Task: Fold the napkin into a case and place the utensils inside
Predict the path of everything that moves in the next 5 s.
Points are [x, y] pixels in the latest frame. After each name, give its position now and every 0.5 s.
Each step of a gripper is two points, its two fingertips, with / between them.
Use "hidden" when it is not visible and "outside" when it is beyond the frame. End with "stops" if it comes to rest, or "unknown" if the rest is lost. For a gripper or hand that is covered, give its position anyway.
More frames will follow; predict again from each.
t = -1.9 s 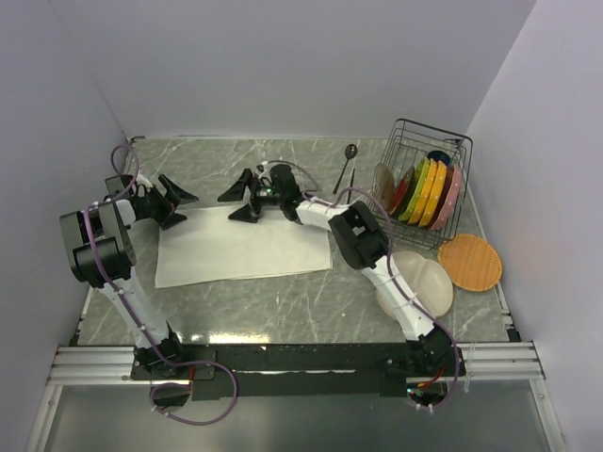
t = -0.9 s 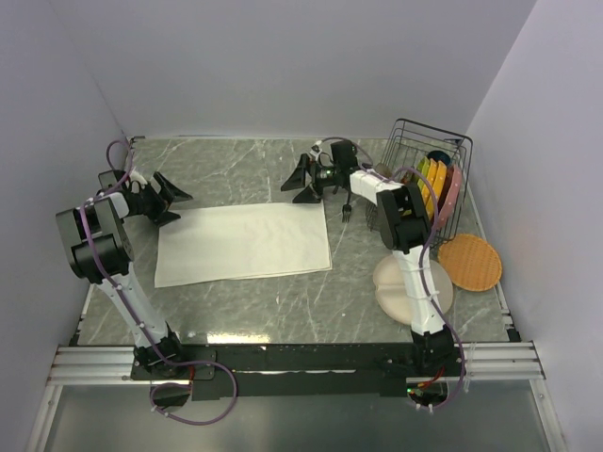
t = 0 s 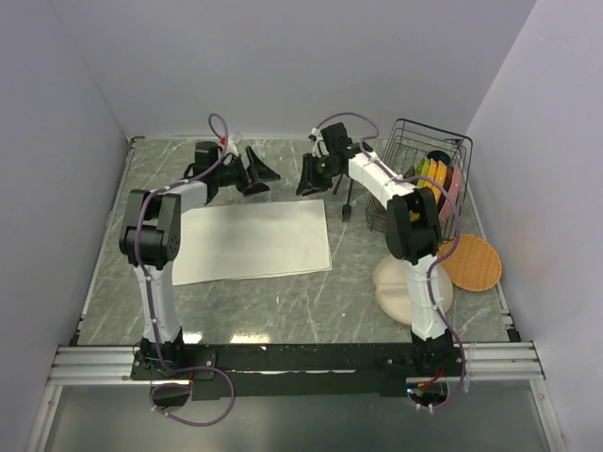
white cloth napkin: [244, 242] [244, 242] [244, 242] [244, 242] [244, 242] [244, 242] [235, 237] stops
robot's left gripper: [268, 188]/[279, 177] [281, 201]/[287, 186] [254, 204]/[259, 189] [172, 208]/[177, 194] [146, 196]/[167, 189] [185, 245]/[197, 246] [178, 242]/[189, 242] [146, 212]/[168, 209] [145, 228]/[160, 226] [147, 232]/[162, 231] [155, 229]/[157, 229]
robot's right gripper: [297, 193]/[302, 194] [310, 205]/[311, 205] [312, 205]/[312, 205] [312, 205]/[312, 205] [297, 204]/[305, 202] [295, 223]/[304, 219] [295, 231]/[305, 228] [287, 221]/[301, 218] [299, 235]/[316, 232] [306, 244]/[323, 242] [309, 245]/[325, 242]

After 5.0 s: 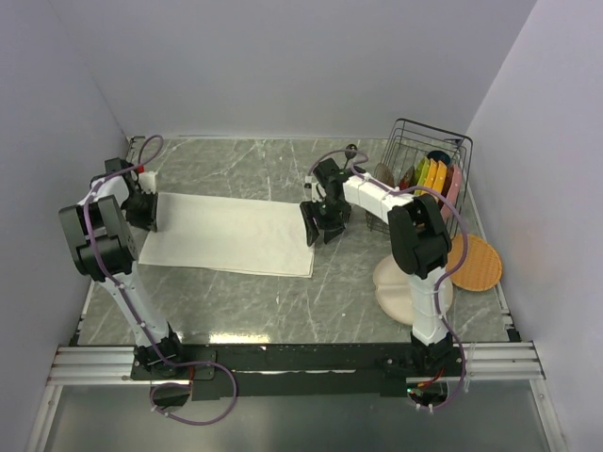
white cloth napkin: [231, 234] [241, 235] [251, 236] [262, 237] [268, 239] stops
robot's left gripper: [154, 230]/[158, 230] [174, 222]/[174, 222] [217, 214]/[217, 214] [272, 232]/[272, 232] [291, 231]/[291, 231] [296, 227]/[299, 225] [251, 205]/[258, 201] [243, 218]/[251, 217] [240, 219]/[248, 217] [237, 219]/[246, 217] [232, 215]/[241, 213]
robot's right gripper: [309, 245]/[325, 242] [312, 247]/[324, 245] [312, 247]/[324, 245] [311, 248]/[323, 247] [315, 248]/[326, 248] [314, 241]/[325, 242] [311, 213]/[320, 213] [311, 205]/[317, 204] [307, 214]/[314, 213] stops

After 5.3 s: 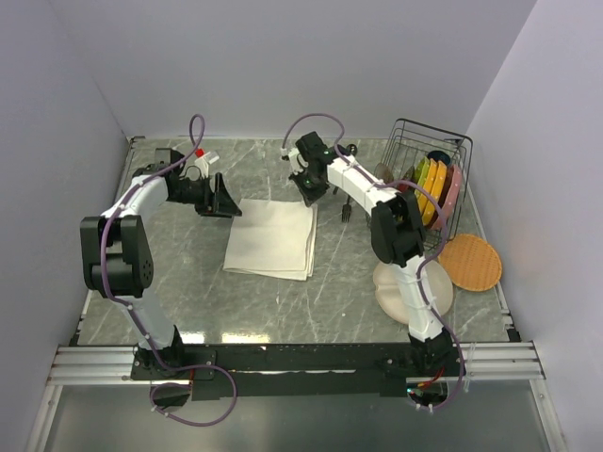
robot's left gripper: [231, 215]/[241, 213] [227, 213]/[237, 212] [240, 224]/[247, 230] [299, 256]/[300, 266] [303, 256]/[304, 265] [303, 258]/[303, 270] [303, 261]/[303, 270] [304, 264]/[304, 264] [305, 263]/[305, 263] [301, 274]/[301, 274] [275, 230]/[278, 243]
robot's right gripper: [308, 205]/[308, 205] [311, 200]/[311, 200] [309, 206]/[318, 202] [320, 222]/[328, 222] [332, 210]/[341, 210] [331, 209]/[339, 209] [330, 209]/[339, 209] [329, 209]/[338, 209] [329, 209]/[338, 209] [323, 204]/[332, 203] [309, 198]/[318, 197]

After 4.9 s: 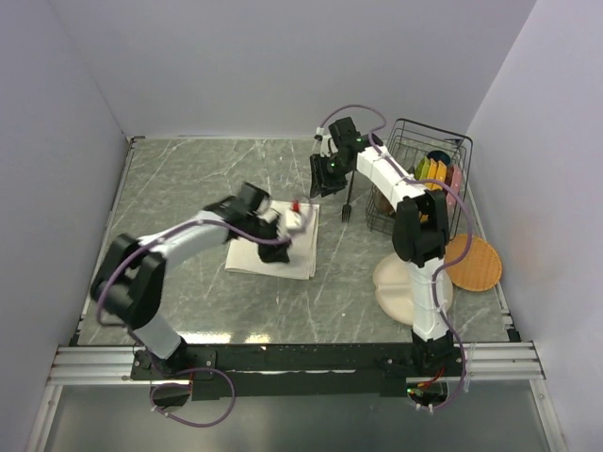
white cloth napkin: [273, 238] [273, 238] [273, 238] [273, 238] [276, 235] [278, 234] [262, 241] [256, 248] [259, 248] [258, 244] [257, 242]
robot's left gripper: [289, 249]/[290, 262] [260, 230]/[265, 243] [258, 232]/[263, 244] [248, 233]/[254, 244] [251, 205]/[258, 209] [265, 206]/[268, 204] [233, 199]/[242, 194] [215, 232]/[226, 234] [218, 241]/[227, 244] [216, 220]/[226, 226] [247, 264]/[253, 281]
robot's right gripper: [311, 197]/[321, 196] [306, 205]/[315, 203] [308, 210]/[314, 208] [311, 205]/[311, 205] [313, 199]/[313, 199] [316, 200]/[316, 200] [308, 222]/[308, 222] [306, 231]/[306, 231] [314, 238]/[314, 238] [308, 240]/[308, 240] [305, 237]/[305, 237]

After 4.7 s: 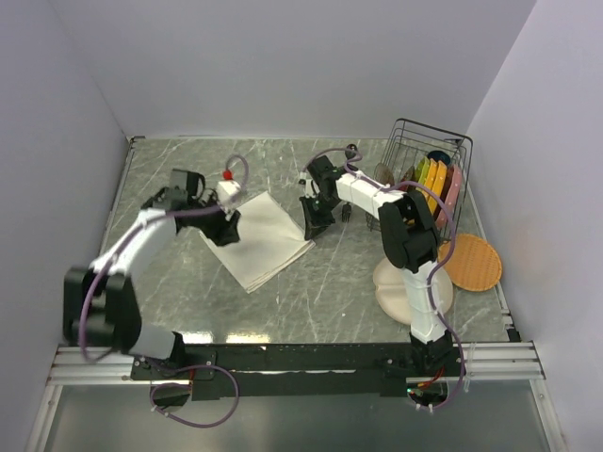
robot's left gripper: [228, 226]/[239, 239] [247, 271]/[252, 288] [245, 278]/[248, 288] [246, 280]/[246, 281] [246, 264]/[246, 265] [245, 268]/[248, 282] [255, 191]/[262, 194] [261, 198]/[263, 198] [235, 177]/[253, 180] [240, 156]/[257, 159] [270, 203]/[278, 189]
robot's right gripper: [307, 239]/[307, 239] [304, 236]/[304, 236] [304, 236]/[304, 236] [303, 232]/[303, 232] [302, 224]/[302, 224] [307, 232]/[309, 231] [306, 233]/[309, 233] [312, 235]/[312, 235] [297, 195]/[319, 188] [273, 198]/[290, 201] [277, 230]/[293, 237]

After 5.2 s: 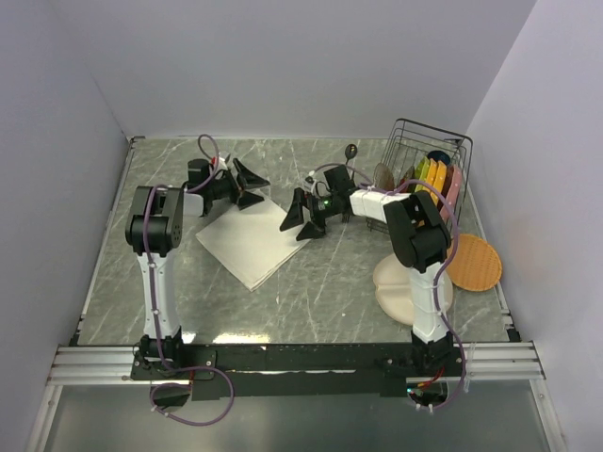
white cloth napkin: [254, 239] [253, 237] [249, 240] [245, 243] [247, 244] [247, 244] [247, 244] [246, 246] [246, 253] [243, 257] [245, 258]
robot's left gripper: [262, 199]/[269, 184] [237, 199]/[244, 185] [231, 234]/[237, 218] [210, 233]/[218, 219] [231, 250]/[233, 254] [249, 276]/[249, 286] [250, 283]/[250, 287] [249, 290]/[249, 290] [247, 297]/[247, 297] [243, 306]/[243, 306] [252, 288]/[252, 289]
robot's right gripper: [281, 230]/[297, 239] [273, 219]/[288, 224] [271, 230]/[284, 235] [284, 237]/[293, 240] [276, 214]/[276, 214] [278, 236]/[278, 236] [278, 236]/[278, 236] [271, 232]/[274, 232] [237, 202]/[242, 202] [242, 214]/[248, 214] [237, 206]/[252, 206]

